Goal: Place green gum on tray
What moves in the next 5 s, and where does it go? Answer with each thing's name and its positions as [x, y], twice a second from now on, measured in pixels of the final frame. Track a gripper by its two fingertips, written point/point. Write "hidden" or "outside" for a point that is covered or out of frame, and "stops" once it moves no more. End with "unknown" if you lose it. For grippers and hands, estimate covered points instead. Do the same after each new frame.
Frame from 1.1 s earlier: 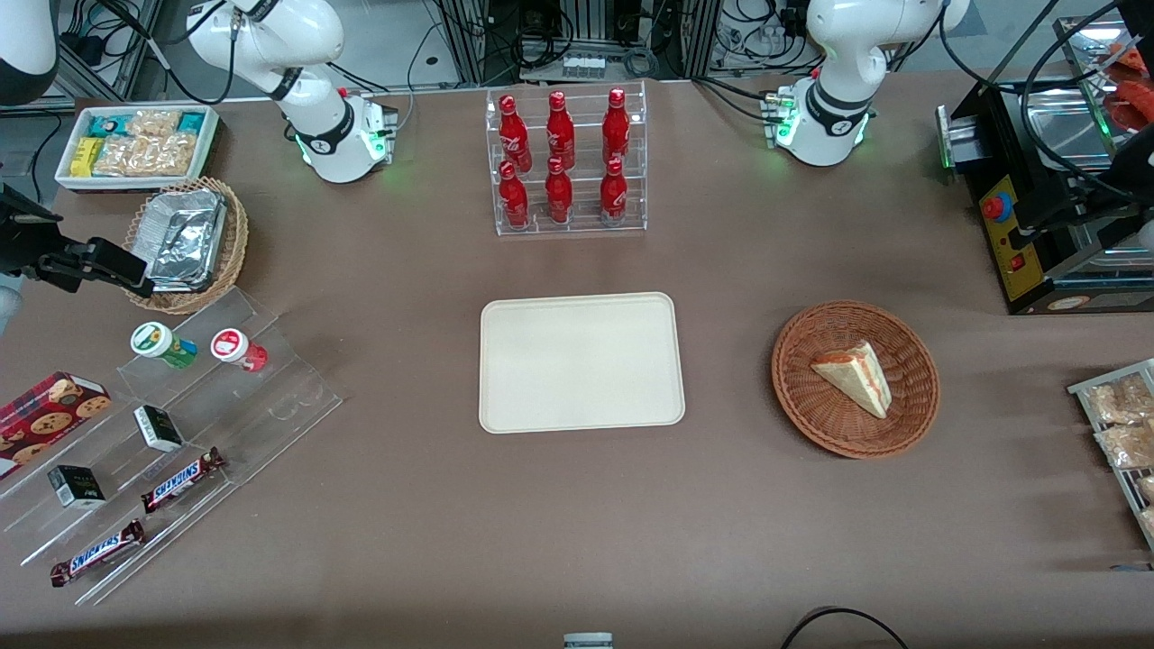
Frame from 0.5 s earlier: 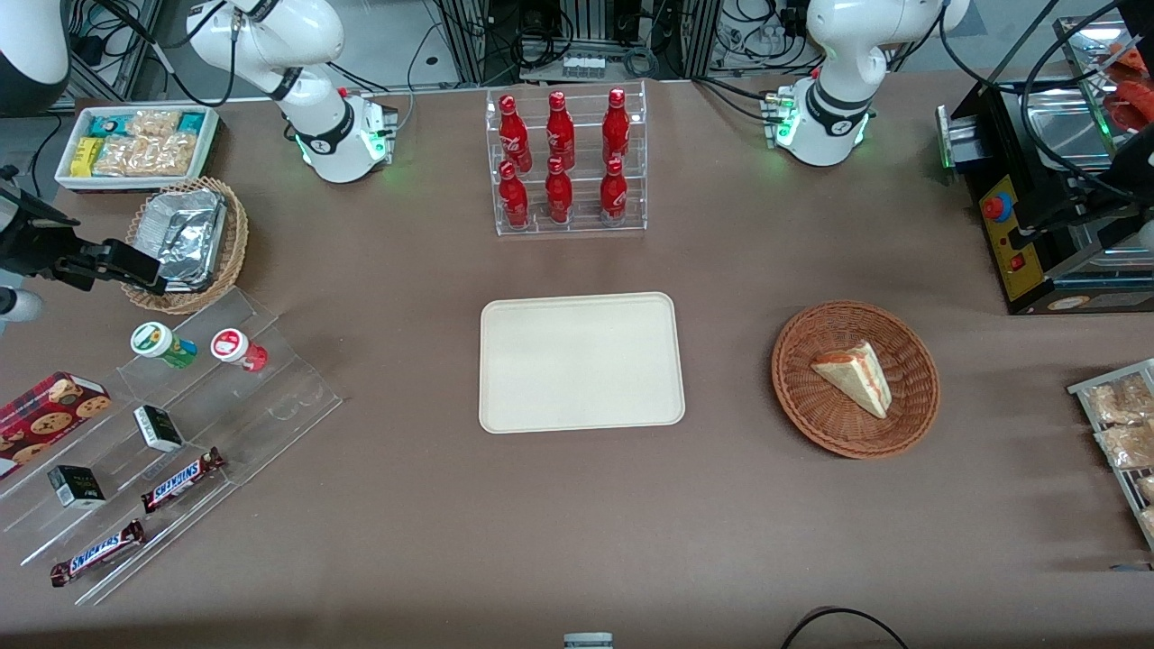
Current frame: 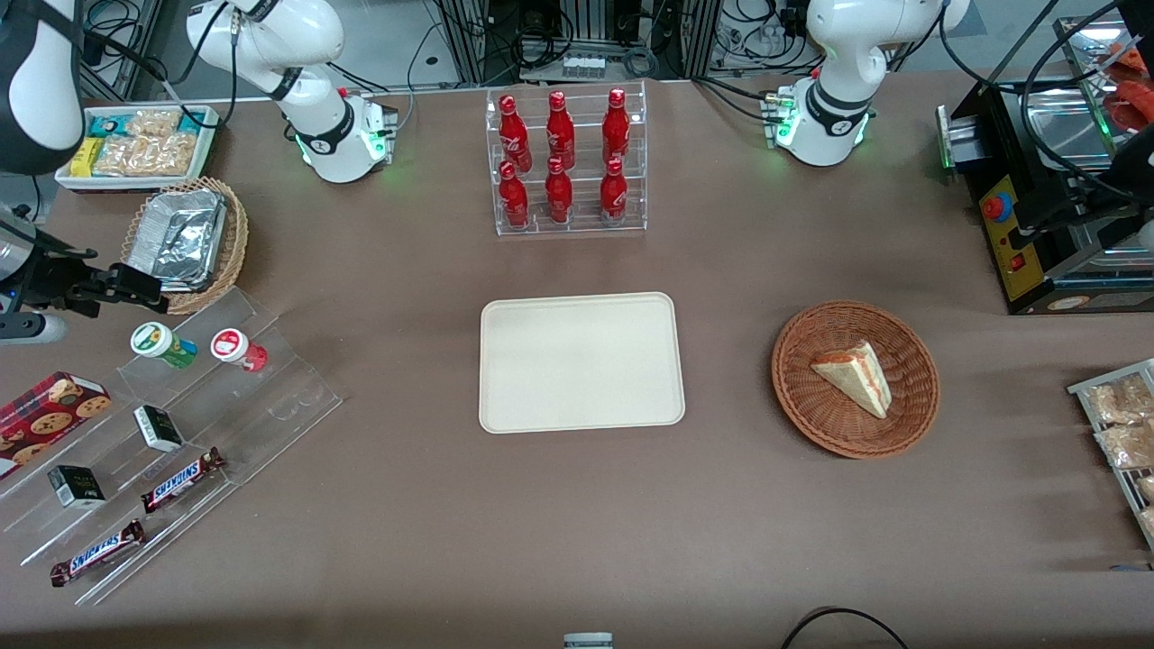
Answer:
black two-finger gripper: [166, 306]/[161, 287] [150, 306]/[145, 283] [148, 309]/[142, 284] [146, 312]/[141, 285] [150, 314]/[147, 287] [159, 318]/[154, 291] [168, 325]/[164, 298] [171, 329]/[167, 303] [175, 334]/[170, 309] [173, 342]/[170, 320] [176, 330]/[169, 310]

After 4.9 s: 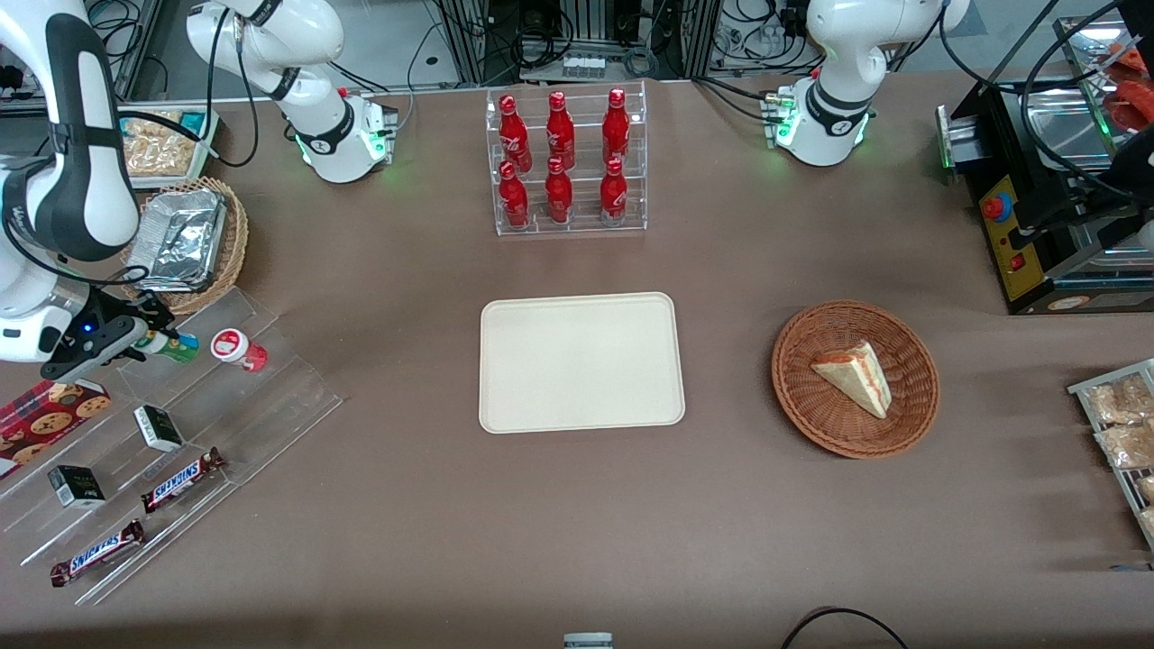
green gum canister with white lid: [168, 341] [161, 319] hidden hidden hidden hidden hidden hidden hidden [568, 346] [568, 346]
black two-finger gripper: [179, 337]/[173, 317] [189, 314]/[181, 292] [341, 317]/[342, 294] [486, 321]/[495, 298] [551, 345]/[561, 325] [589, 353]/[601, 335] [592, 353]/[605, 334] [581, 356]/[595, 332] [505, 325]/[515, 302] [429, 295]/[435, 272] [300, 278]/[301, 256]

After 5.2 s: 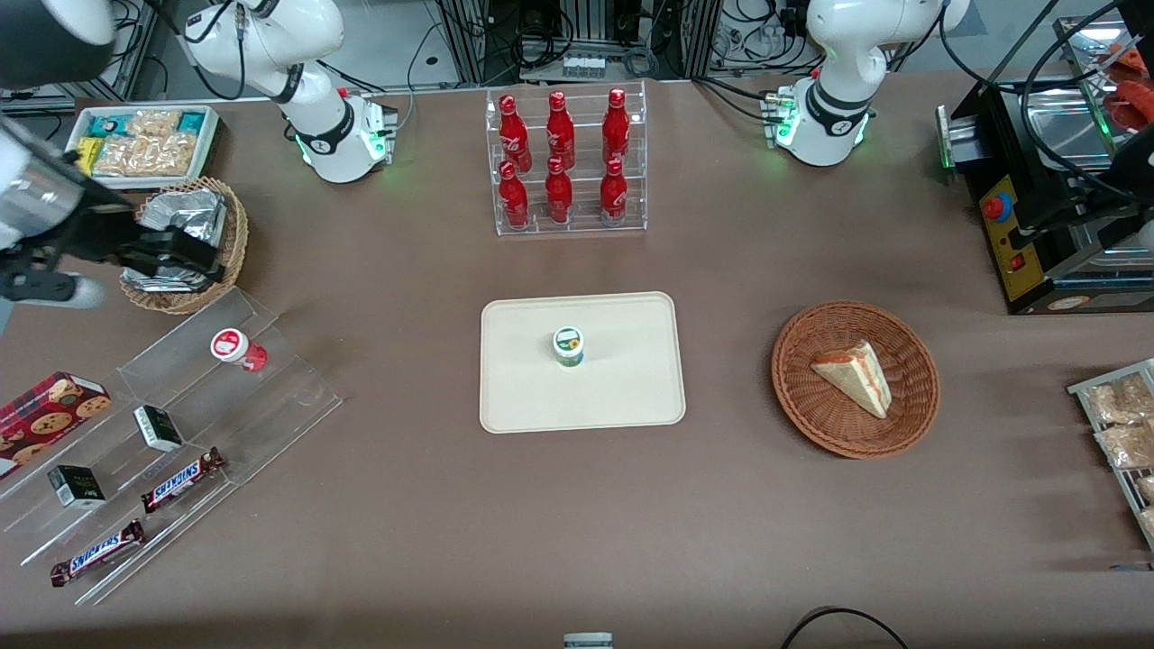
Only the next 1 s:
black two-finger gripper: [218, 276]/[216, 254] [184, 276]/[179, 255] [164, 276]/[157, 256]

